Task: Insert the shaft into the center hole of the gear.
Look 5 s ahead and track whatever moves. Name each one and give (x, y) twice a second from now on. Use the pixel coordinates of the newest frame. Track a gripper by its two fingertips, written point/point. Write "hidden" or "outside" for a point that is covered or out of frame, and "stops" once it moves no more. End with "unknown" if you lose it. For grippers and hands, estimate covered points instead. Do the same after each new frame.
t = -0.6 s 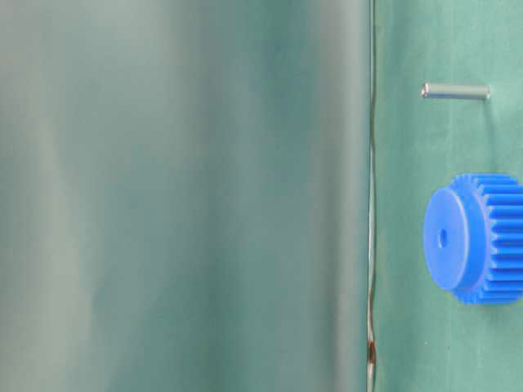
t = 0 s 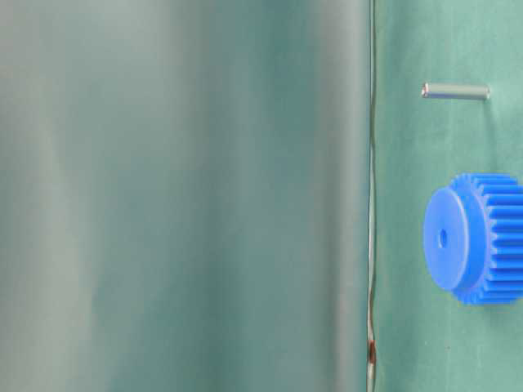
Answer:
silver metal shaft: (456, 91) (456, 91) (456, 91) (456, 91) (453, 92) (419, 94) (388, 135) (371, 200) (366, 250) (400, 250) (401, 244)
black robot gripper: outside outside outside (442, 101)/(411, 94) (444, 104)/(427, 99) (407, 104)/(399, 101) (375, 145)/(368, 142) (357, 210)/(351, 206) (353, 261)/(347, 256) (387, 263)/(381, 258) (389, 258)/(383, 253)

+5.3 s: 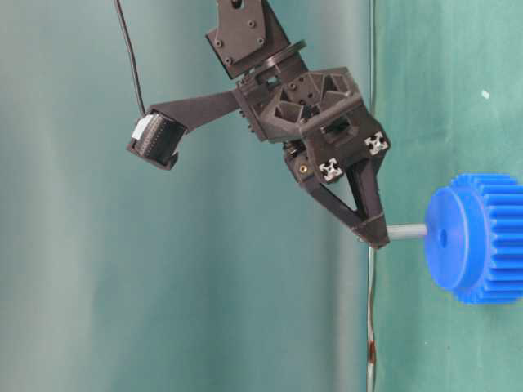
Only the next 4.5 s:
silver metal shaft: (393, 233) (400, 238) (408, 243) (440, 239) (450, 238) (455, 239) (460, 240) stops
black robot gripper: (381, 246)/(374, 242) (387, 252)/(381, 247) (394, 257)/(387, 252) (428, 251)/(422, 246) (439, 251)/(432, 246) (442, 251)/(430, 242) (446, 252)/(429, 239) (388, 260)/(362, 234) (257, 228)/(246, 203) (200, 107)/(192, 90)

